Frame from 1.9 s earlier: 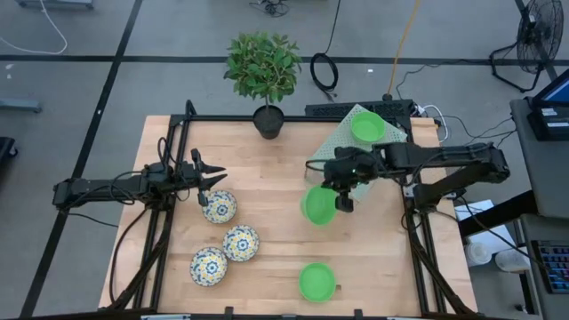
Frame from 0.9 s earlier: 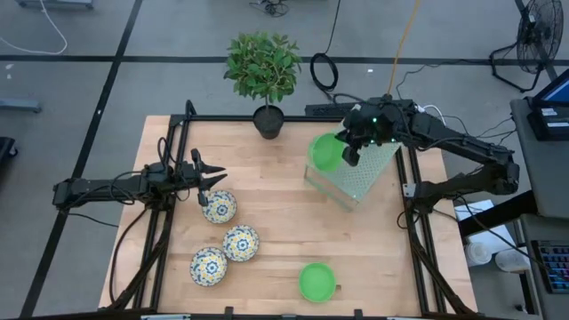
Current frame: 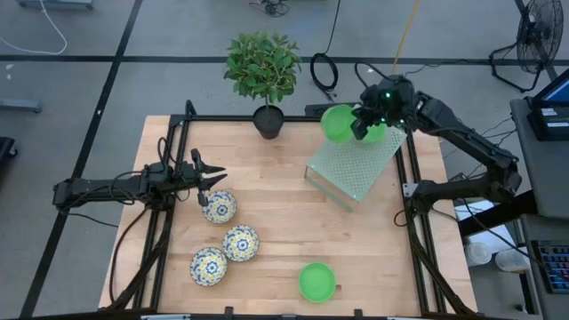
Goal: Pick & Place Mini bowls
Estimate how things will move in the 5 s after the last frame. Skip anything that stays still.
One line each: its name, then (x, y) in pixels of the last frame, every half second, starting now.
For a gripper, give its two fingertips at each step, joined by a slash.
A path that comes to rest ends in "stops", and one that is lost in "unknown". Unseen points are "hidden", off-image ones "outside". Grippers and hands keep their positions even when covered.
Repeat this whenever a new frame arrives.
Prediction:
green mini bowl: (339, 124) (346, 115) (352, 108) (357, 104) (362, 100) (365, 107) (369, 116) (371, 120) (370, 124) (366, 128) (366, 129)
robot's right gripper: (352, 111)/(352, 111) (360, 103)/(360, 103) (367, 98)/(367, 98) (372, 94)/(372, 94) (379, 91)/(379, 91) (381, 99)/(381, 99) (386, 107)/(386, 107) (388, 112)/(388, 112) (387, 116)/(387, 116) (382, 120)/(382, 120) (376, 114)/(381, 112)

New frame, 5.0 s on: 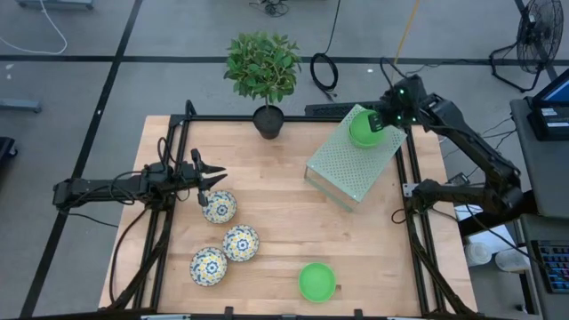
robot's right gripper: (376, 114)/(381, 112) (359, 105)/(363, 102) (354, 109)/(354, 109) (354, 114)/(354, 114) (357, 114)/(357, 114) (329, 155)/(329, 155) (305, 199)/(305, 199) (317, 228)/(317, 227) (320, 266)/(318, 256) (323, 278)/(321, 267) (318, 268)/(315, 258)

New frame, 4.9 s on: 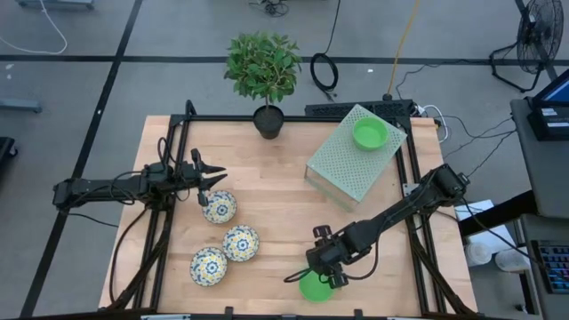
green mini bowl: (317, 282) (317, 279) (319, 262) (316, 242) stops
robot's right gripper: (321, 268)/(318, 257) (319, 265)/(316, 255) (315, 247)/(313, 238) (312, 226)/(313, 216) (322, 226)/(324, 217) stops

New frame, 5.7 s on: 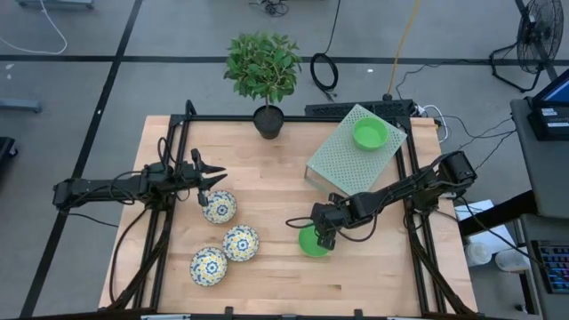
green mini bowl: (315, 238) (315, 238) (315, 238) (315, 238) (314, 239) (314, 239) (313, 240) (313, 240) (312, 239) (316, 234) (317, 220)
robot's right gripper: (318, 228)/(320, 220) (318, 228)/(320, 220) (318, 226)/(319, 222) (318, 225)/(319, 223) (318, 224)/(319, 224) (317, 223)/(317, 223) (314, 223)/(314, 223) (314, 223)/(314, 223) (312, 221)/(312, 221) (314, 214)/(314, 214) (316, 200)/(316, 200)

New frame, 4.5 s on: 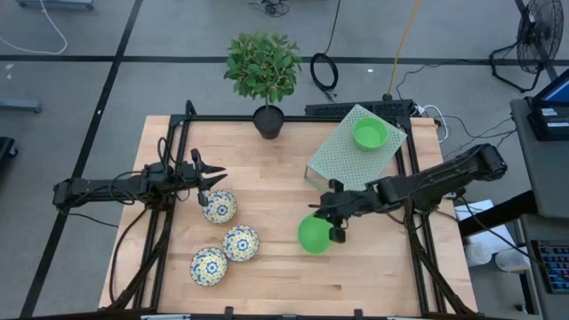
green mini bowl: (316, 234) (317, 220) (321, 199) (324, 178) (329, 155) (345, 127) (355, 106) (363, 105) (367, 117) (372, 124) (372, 128)
robot's right gripper: (314, 214)/(314, 214) (316, 200)/(316, 200) (319, 181)/(319, 181) (327, 162)/(327, 162) (336, 141)/(336, 141) (353, 117)/(353, 117) (372, 89)/(372, 89) (380, 98)/(380, 98) (384, 107)/(384, 107) (389, 115)/(389, 115) (387, 120)/(387, 120)

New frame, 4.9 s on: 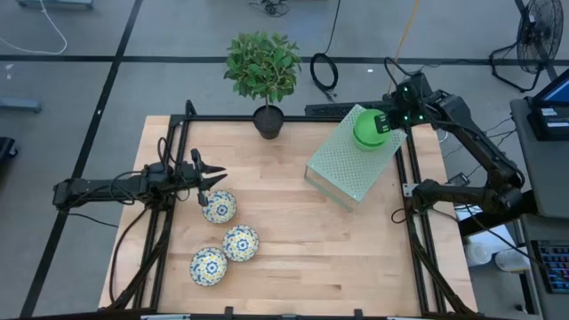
robot's right gripper: (387, 119)/(387, 119) (384, 123)/(384, 123) (384, 124)/(384, 124) (383, 124)/(385, 123) (380, 117)/(385, 115) (368, 112)/(371, 111) (367, 125)/(367, 125) (362, 133)/(362, 133) (361, 134)/(361, 134) (371, 126)/(371, 126) (374, 128)/(374, 128)

